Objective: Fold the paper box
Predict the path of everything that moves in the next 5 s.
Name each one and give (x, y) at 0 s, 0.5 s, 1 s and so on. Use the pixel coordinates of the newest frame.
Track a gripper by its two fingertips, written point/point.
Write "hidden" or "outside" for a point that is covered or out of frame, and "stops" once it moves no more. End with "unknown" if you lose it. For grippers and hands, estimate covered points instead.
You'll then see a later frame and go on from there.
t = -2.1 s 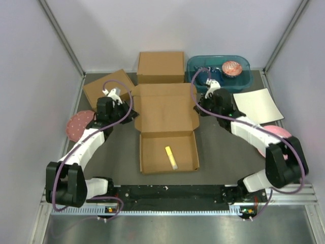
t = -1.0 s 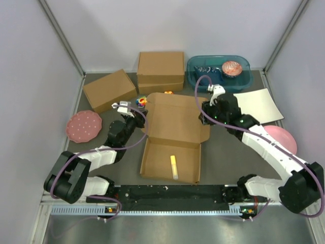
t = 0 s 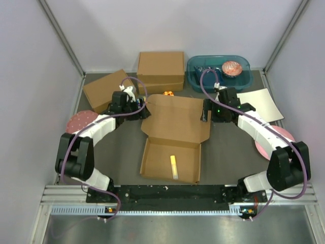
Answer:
brown cardboard box with hinged lid: (174, 138) (174, 138) (175, 132) (179, 122) (176, 132) (174, 132) (174, 132) (174, 132) (176, 132) (178, 133) (179, 133)
yellow highlighter: (174, 167) (174, 167) (176, 163) (179, 154) (176, 162) (175, 163) (175, 163) (175, 163) (177, 162) (179, 161) (180, 161)
robot's left gripper: (138, 115)/(150, 114) (146, 117)/(151, 116) (149, 111)/(149, 111) (149, 104)/(149, 104) (147, 114)/(147, 114) (146, 115)/(146, 115) (146, 115)/(146, 115) (146, 115)/(146, 115) (141, 111)/(144, 112) (129, 99)/(145, 103) (137, 122)/(151, 126)
robot's right gripper: (202, 119)/(216, 119) (200, 119)/(211, 120) (204, 113)/(204, 113) (208, 104)/(208, 104) (209, 119)/(210, 118) (205, 120)/(212, 118) (202, 122)/(212, 120) (205, 123)/(208, 122) (206, 120)/(206, 120) stops

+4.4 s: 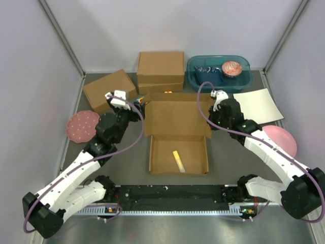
brown cardboard box with hinged lid: (178, 133) (179, 133) (179, 133) (179, 134) (180, 135) (180, 136) (179, 142) (176, 147) (173, 151) (172, 153) (171, 155)
yellow highlighter: (179, 161) (179, 161) (180, 161) (180, 160) (180, 160) (180, 159) (179, 160) (176, 161) (174, 162) (173, 163) (172, 164)
robot's left gripper: (127, 99)/(143, 101) (136, 120)/(150, 124) (144, 118)/(151, 120) (146, 120)/(150, 121) (151, 121)/(151, 121) (151, 124)/(151, 124) (152, 127)/(152, 127) (150, 133)/(150, 133) (146, 135)/(146, 135) (146, 135)/(146, 135) (143, 139)/(143, 139)
robot's right gripper: (208, 121)/(208, 121) (208, 121)/(208, 121) (208, 120)/(208, 120) (208, 120)/(208, 120) (208, 121)/(208, 121) (208, 123)/(208, 123) (207, 126)/(207, 126) (206, 130)/(206, 130) (202, 134)/(202, 134) (201, 137)/(201, 137) (200, 142)/(200, 142)

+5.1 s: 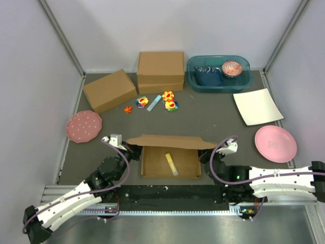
brown cardboard box with hinged lid: (171, 156) (169, 154) (167, 153) (168, 149) (168, 146) (169, 142) stops
yellow highlighter: (172, 164) (171, 164) (170, 163) (170, 159) (169, 154) (170, 150) (170, 147) (170, 146) hidden hidden hidden
robot's left gripper: (142, 139)/(142, 139) (140, 138)/(140, 138) (139, 137)/(139, 137) (141, 132)/(141, 132) (142, 128)/(142, 128) (144, 132)/(144, 132) (139, 129)/(148, 130) (135, 140)/(143, 140) (134, 143)/(140, 145) (135, 130)/(147, 130) (139, 137)/(151, 136)
robot's right gripper: (199, 145)/(200, 146) (196, 163)/(204, 163) (193, 156)/(208, 153) (197, 152)/(213, 149) (202, 146)/(218, 142) (203, 141)/(219, 139) (200, 141)/(216, 139) (196, 140)/(213, 137) (198, 139)/(214, 136) (196, 133)/(210, 132) (193, 141)/(207, 141)

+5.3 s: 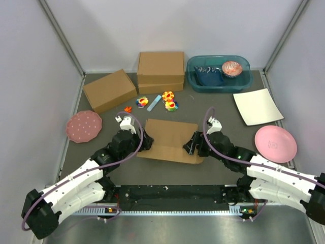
brown cardboard box with hinged lid: (170, 142) (170, 145) (171, 145) (174, 144) (177, 142) (177, 138) (177, 139) (178, 138) (179, 138) stops
robot's left gripper: (141, 140)/(153, 139) (142, 145)/(153, 144) (139, 144)/(151, 143) (144, 147)/(153, 146) (151, 142)/(157, 141) (144, 143)/(154, 140) (138, 128)/(150, 123) (152, 130)/(155, 128) (148, 132)/(155, 128) (145, 132)/(151, 129) (154, 135)/(157, 133)
robot's right gripper: (184, 145)/(196, 146) (185, 149)/(196, 150) (188, 151)/(201, 151) (192, 155)/(196, 155) (196, 145)/(207, 146) (194, 138)/(207, 139) (198, 119)/(209, 122) (196, 125)/(203, 128) (198, 126)/(208, 129) (202, 129)/(210, 131) (200, 134)/(205, 135)

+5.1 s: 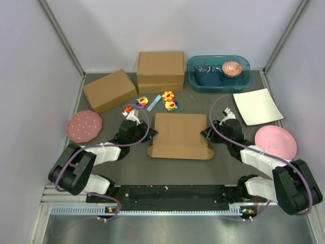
robot's left gripper: (156, 133)/(157, 132) (157, 131)/(158, 130) (154, 136)/(160, 135) (140, 133)/(147, 131) (142, 141)/(151, 138) (151, 141)/(155, 140) (146, 142)/(153, 140) (143, 138)/(143, 138) (148, 140)/(148, 140) (151, 139)/(151, 139) (154, 137)/(154, 137)
robot's right gripper: (201, 133)/(205, 134) (202, 131)/(205, 132) (199, 136)/(209, 138) (210, 134)/(215, 135) (207, 143)/(215, 146) (205, 145)/(208, 146) (205, 141)/(214, 145) (214, 139)/(214, 139) (210, 148)/(210, 148) stops

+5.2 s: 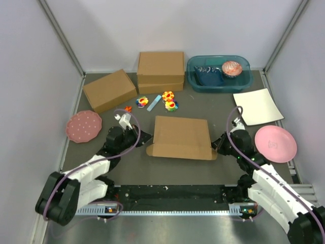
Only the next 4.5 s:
brown cardboard box with hinged lid: (182, 138) (181, 138) (180, 137) (180, 135) (180, 132) stops
robot's left gripper: (153, 135)/(153, 135) (150, 138)/(150, 138) (150, 134)/(150, 134) (149, 130)/(150, 130) (145, 128)/(148, 127) (141, 129)/(144, 128) (126, 127)/(137, 125) (125, 120)/(136, 118) (129, 120)/(139, 119) (132, 120)/(142, 121)
robot's right gripper: (210, 144)/(210, 144) (211, 137)/(211, 137) (210, 134)/(210, 134) (210, 134)/(210, 134) (212, 132)/(212, 132) (215, 129)/(219, 129) (214, 124)/(223, 123) (215, 125)/(219, 124) (212, 126)/(215, 125) (212, 126)/(213, 126)

